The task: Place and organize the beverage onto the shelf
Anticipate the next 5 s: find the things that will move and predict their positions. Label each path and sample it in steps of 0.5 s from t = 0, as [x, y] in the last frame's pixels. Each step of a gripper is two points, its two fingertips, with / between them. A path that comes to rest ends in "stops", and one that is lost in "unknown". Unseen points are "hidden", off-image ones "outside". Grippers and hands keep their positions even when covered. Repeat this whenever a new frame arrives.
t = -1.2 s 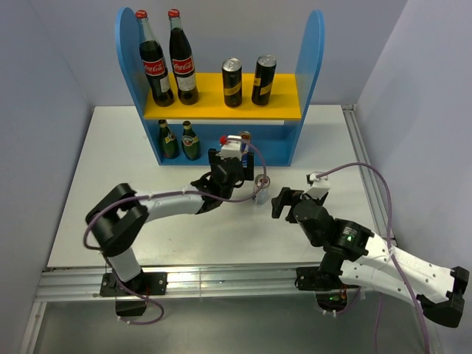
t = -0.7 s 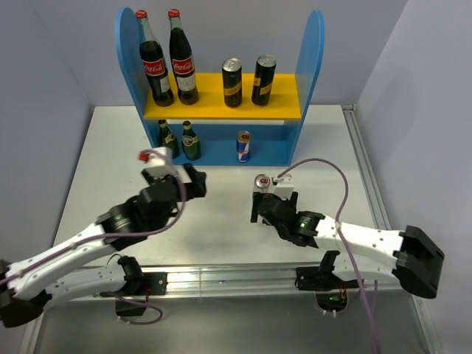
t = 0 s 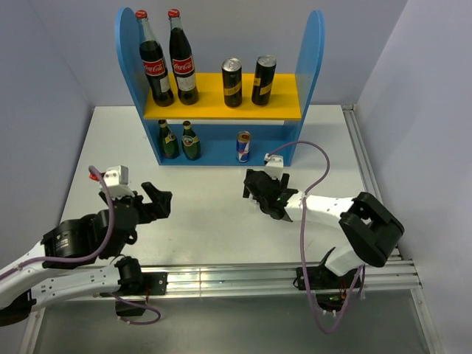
blue Red Bull can: [243, 147] [243, 147] [243, 147] [243, 147] [244, 145] [245, 144] [245, 142] [243, 139] stops
robot's right gripper: [250, 186]/[274, 189] [251, 183]/[270, 186] [252, 176]/[272, 179] [252, 152]/[272, 156] [260, 146]/[278, 152] [257, 145]/[275, 152] [257, 144]/[274, 151] [255, 140]/[276, 148] [260, 141]/[273, 146] [262, 138]/[274, 144] [259, 130]/[278, 139]

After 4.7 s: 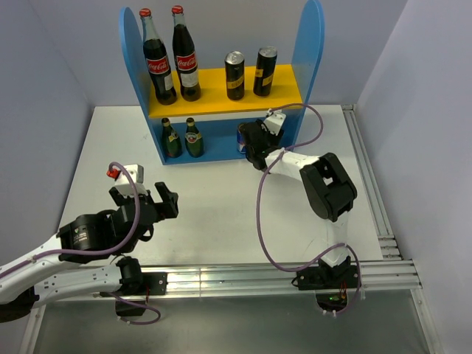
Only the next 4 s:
robot's left gripper: [147, 197]/[176, 194] [147, 197]/[177, 195] [147, 197]/[177, 195] [147, 197]/[177, 195] [148, 197]/[178, 195] [149, 197]/[178, 195] [132, 167]/[162, 165] [123, 162]/[153, 160] [122, 162]/[153, 160]
robot's right gripper: [262, 133]/[275, 139] [259, 130]/[278, 139] [258, 130]/[278, 139] [258, 125]/[280, 134] [257, 126]/[280, 135] [248, 160]/[276, 164] [308, 171]/[328, 170] [298, 177]/[321, 173] [298, 177]/[322, 172]

